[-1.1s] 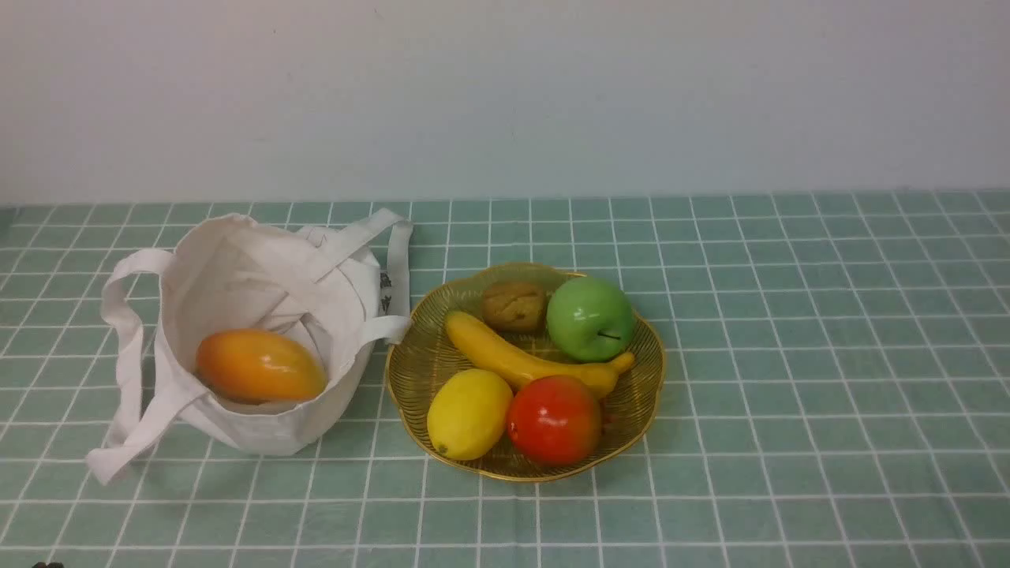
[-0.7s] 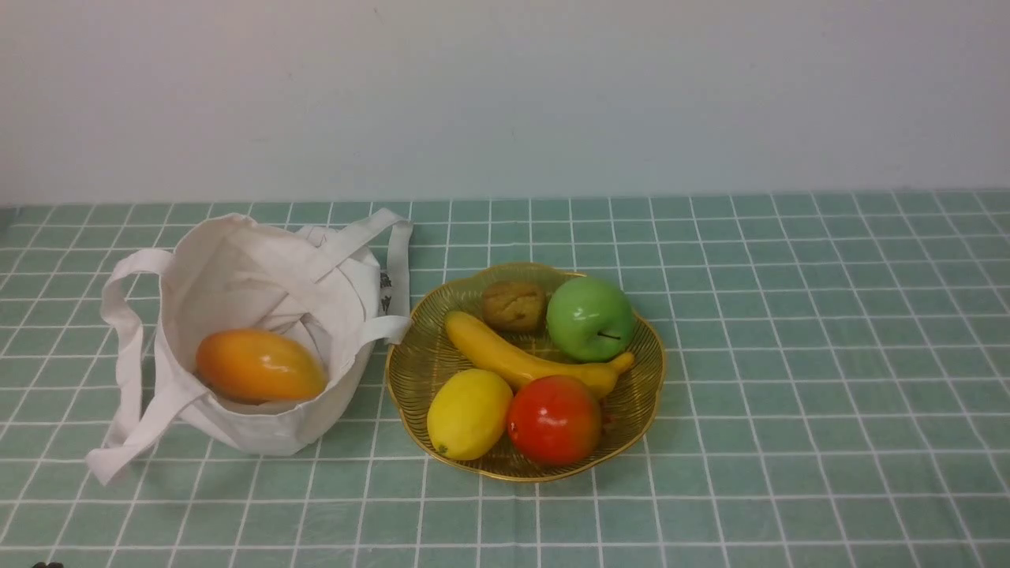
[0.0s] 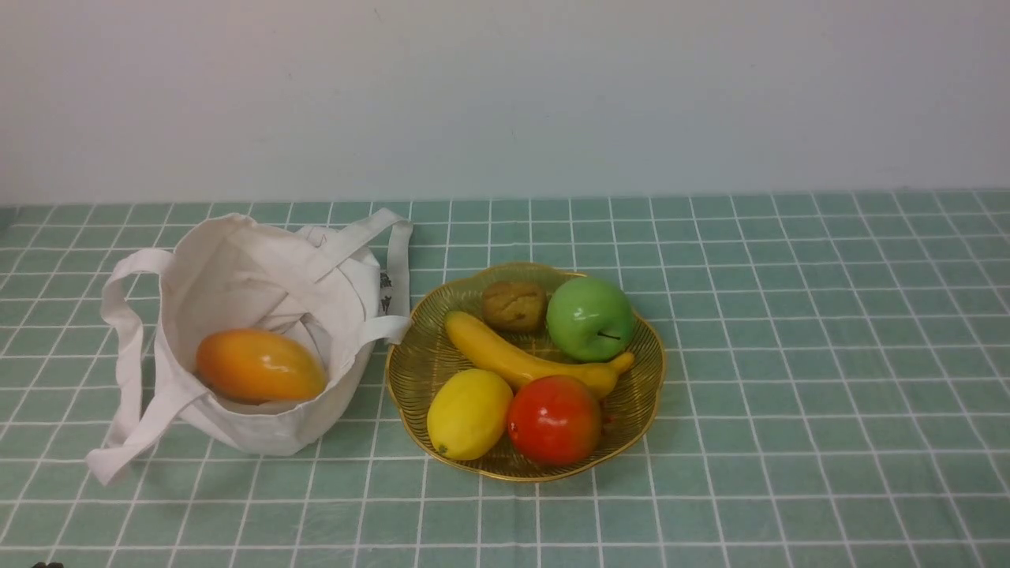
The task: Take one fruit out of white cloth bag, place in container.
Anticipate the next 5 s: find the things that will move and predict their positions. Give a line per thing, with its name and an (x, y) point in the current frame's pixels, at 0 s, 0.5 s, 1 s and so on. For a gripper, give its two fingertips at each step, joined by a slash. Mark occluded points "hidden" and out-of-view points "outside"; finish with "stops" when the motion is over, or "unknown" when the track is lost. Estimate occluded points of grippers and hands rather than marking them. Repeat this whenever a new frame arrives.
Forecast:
orange mango: (260, 366) (260, 366) (260, 366) (260, 366) (260, 366) (260, 366) (258, 364) (255, 361) (334, 334) (442, 299) (506, 303)
robot's left gripper: outside outside outside (113, 378)/(113, 378) (231, 346)/(232, 346) (218, 360)/(272, 340) (241, 376)/(300, 326) (242, 384)/(288, 350) (242, 318)/(298, 288) (424, 327)/(478, 323) (494, 349)/(556, 351)

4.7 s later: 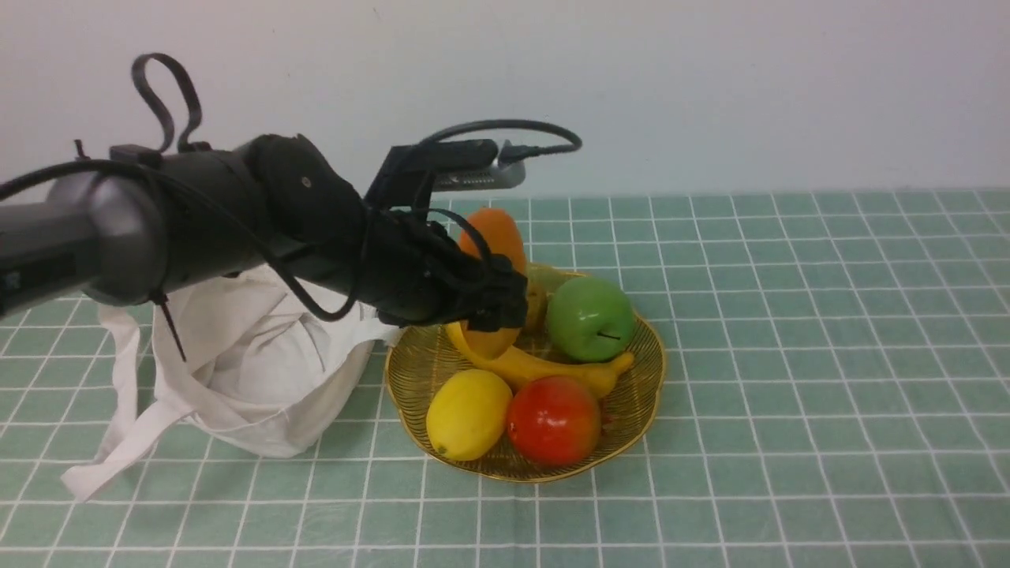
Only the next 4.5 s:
orange mango: (492, 282) (519, 321) stops
robot's left gripper: (466, 312)/(519, 315) (490, 339)/(562, 337) (434, 239)/(447, 239) (300, 343)/(300, 343) (195, 447)/(195, 447) (207, 477)/(207, 477) (64, 541)/(64, 541) outside stops

